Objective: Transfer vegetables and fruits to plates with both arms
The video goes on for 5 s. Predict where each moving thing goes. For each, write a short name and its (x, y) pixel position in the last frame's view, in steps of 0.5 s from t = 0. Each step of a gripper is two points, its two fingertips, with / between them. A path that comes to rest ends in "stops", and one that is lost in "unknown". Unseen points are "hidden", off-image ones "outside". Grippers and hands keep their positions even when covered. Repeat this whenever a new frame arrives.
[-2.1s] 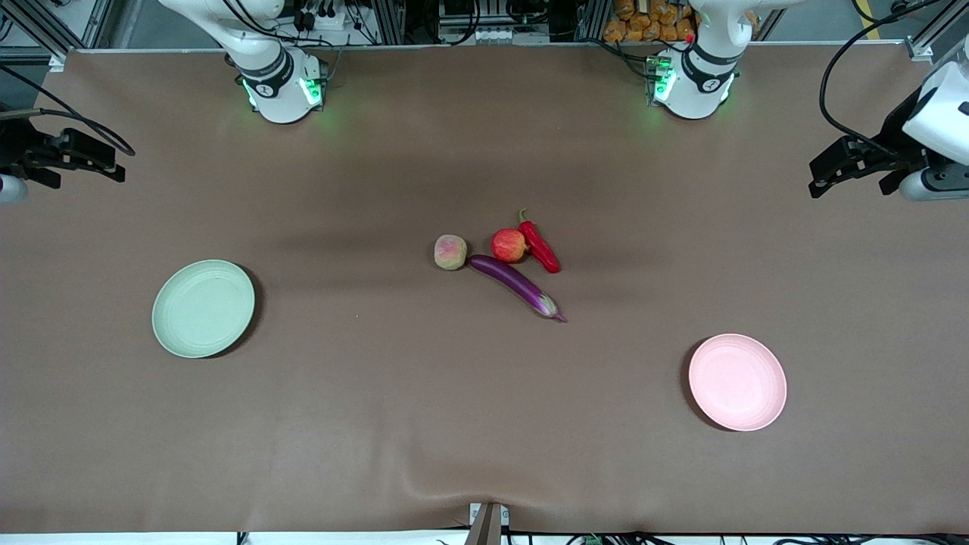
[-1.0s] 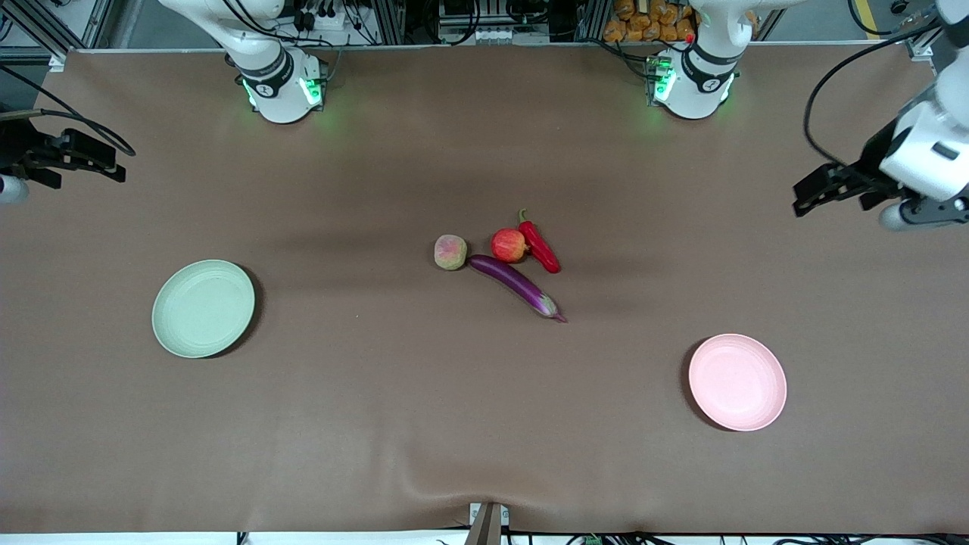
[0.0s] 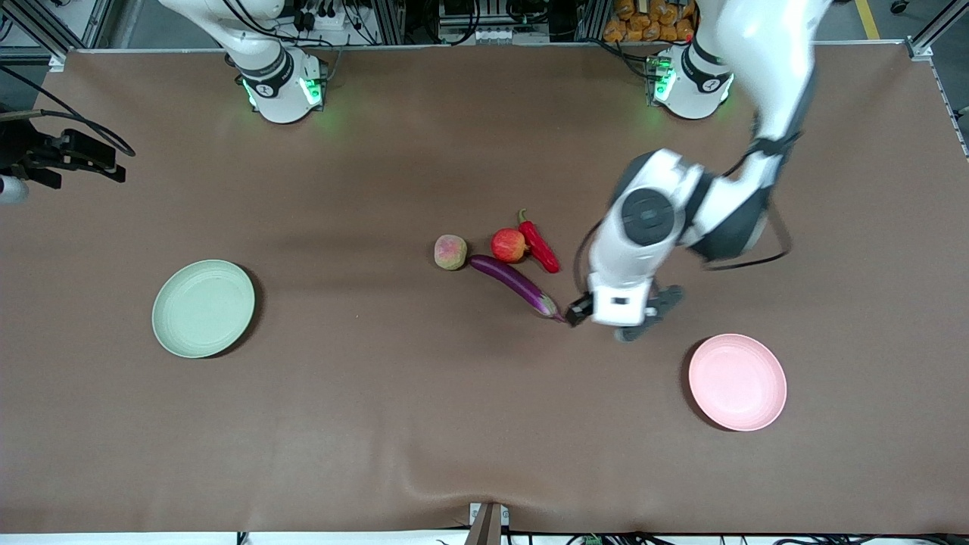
purple eggplant: (516, 285) (516, 285) (516, 285) (520, 298) (631, 350) (700, 354) (743, 354) (732, 356) (725, 360) stops
green-pink peach: (450, 251) (450, 251) (450, 251) (450, 251) (450, 251) (450, 251) (450, 251) (450, 251) (421, 253) (342, 258) (234, 280)
robot's left gripper: (578, 319)/(611, 290) (517, 310)/(544, 280) (513, 301)/(534, 279) (521, 310)/(532, 298) (638, 375)/(650, 365) (732, 376)/(747, 369) (747, 365)/(762, 360) (734, 369)/(772, 357) (647, 352)/(685, 332) (570, 315)/(601, 289) (532, 281)/(556, 253)
robot's right gripper: (63, 183)/(122, 176) (63, 183)/(122, 176) (73, 190)/(130, 184) (114, 241)/(164, 236) (200, 238)/(243, 249) (339, 238)/(377, 262) (441, 234)/(470, 259) (436, 234)/(464, 259) (435, 242)/(456, 261) (335, 248)/(363, 267) (207, 281)/(238, 294)

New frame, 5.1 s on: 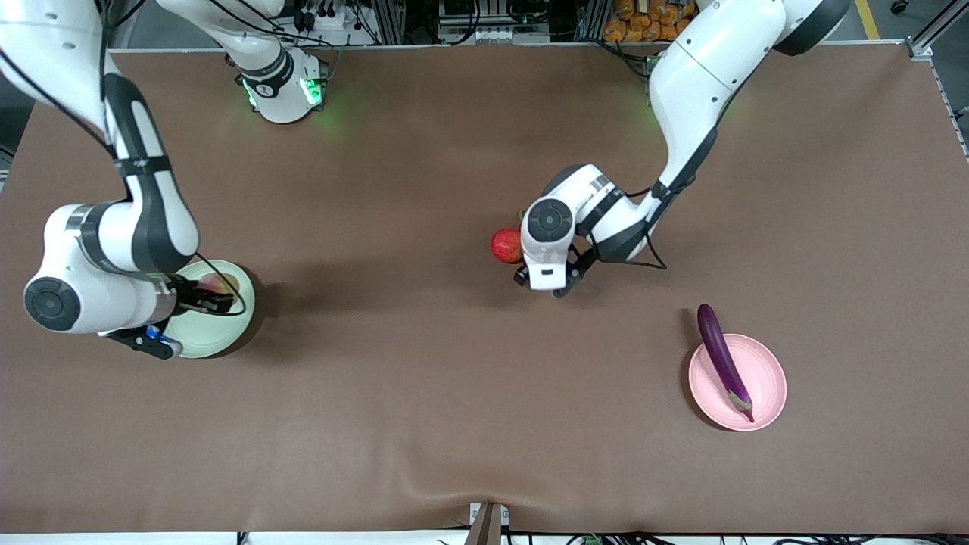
green-pink peach: (213, 285) (204, 287) (195, 290) (192, 291) (192, 292) (192, 292) (192, 292) (192, 292) hidden (192, 292) (192, 292)
red chili pepper: hidden hidden (583, 269) (633, 294) (700, 326) (767, 359) (756, 371) stops
red pomegranate: (510, 245) (510, 245) (510, 245) (510, 245) (510, 245) (510, 245) (513, 247) (454, 265) (290, 287) (227, 302) (226, 309)
robot's left gripper: (528, 275)/(552, 247) (536, 259)/(554, 239) (562, 274)/(572, 264) (674, 319)/(686, 310) (769, 346)/(783, 340) (772, 373)/(784, 366) (767, 386)/(799, 370) (800, 360)/(844, 341) (814, 285)/(875, 270) (801, 246)/(866, 233) (831, 227)/(894, 213)
robot's right gripper: (198, 286)/(228, 297) (170, 293)/(199, 300) (169, 289)/(205, 297) (237, 274)/(270, 292) (384, 257)/(415, 283) (476, 241)/(503, 267) (504, 232)/(527, 253) (444, 248)/(469, 271) (269, 279)/(301, 296) (195, 300)/(225, 310) (201, 300)/(237, 308)

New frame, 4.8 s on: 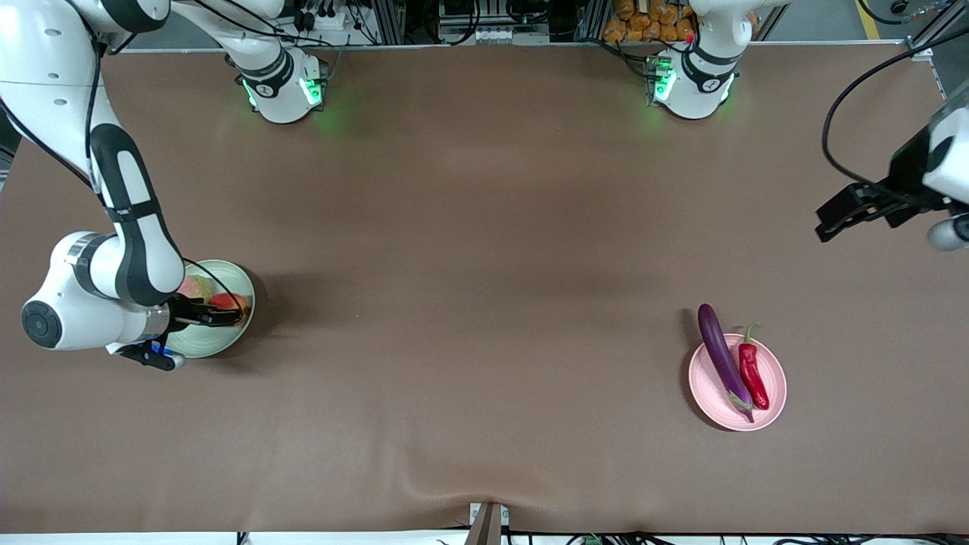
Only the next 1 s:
robot's left gripper: (819, 238)/(881, 224) (831, 208)/(893, 194) (822, 181)/(884, 173)
robot's right gripper: (203, 302)/(236, 312) (191, 298)/(233, 301) (143, 261)/(195, 255)

